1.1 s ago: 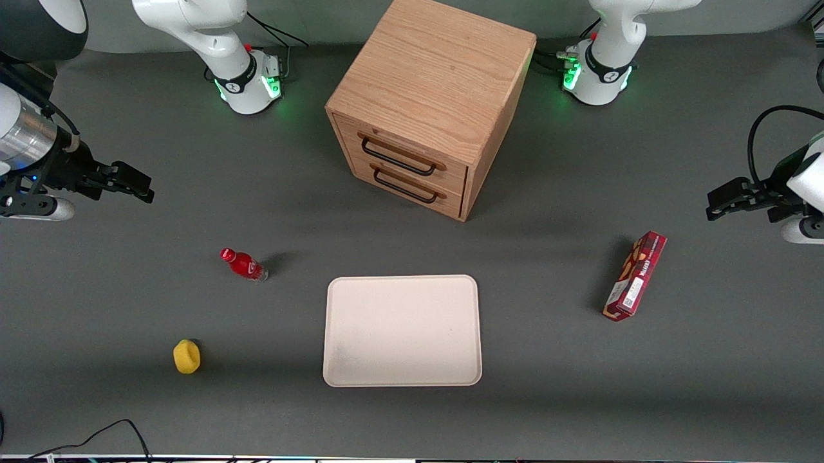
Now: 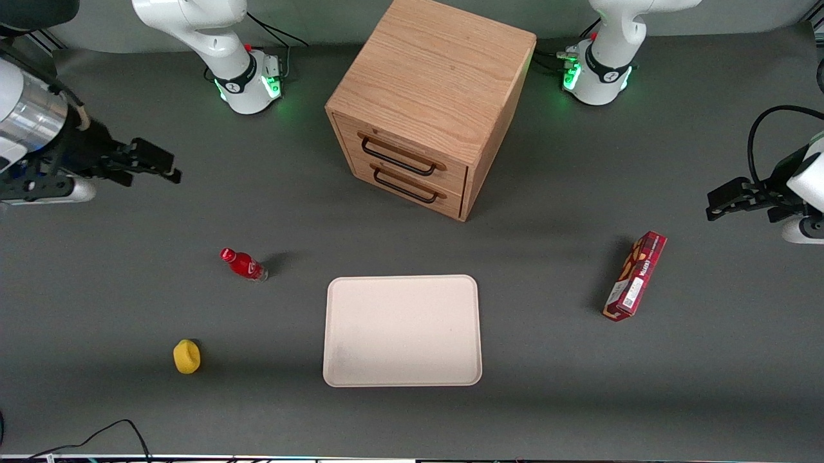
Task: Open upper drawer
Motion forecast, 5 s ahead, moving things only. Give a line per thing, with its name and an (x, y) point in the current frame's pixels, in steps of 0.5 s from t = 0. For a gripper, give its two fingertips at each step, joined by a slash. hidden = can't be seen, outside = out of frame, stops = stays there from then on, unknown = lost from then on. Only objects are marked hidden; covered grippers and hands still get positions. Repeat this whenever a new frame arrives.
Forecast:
upper wooden drawer with black handle: (425, 108) (425, 108) (425, 108) (425, 108) (425, 108) (425, 109) (410, 138) (399, 157) (388, 177) (374, 203) (373, 206)
gripper: (135, 182)/(180, 178) (257, 159)/(298, 134) (334, 176)/(360, 141) (374, 188)/(397, 155) (382, 188)/(404, 156) (380, 194)/(402, 163) (367, 233)/(391, 203) (352, 249)/(376, 219) (340, 271)/(363, 240) (308, 299)/(331, 265) (279, 307)/(308, 268)

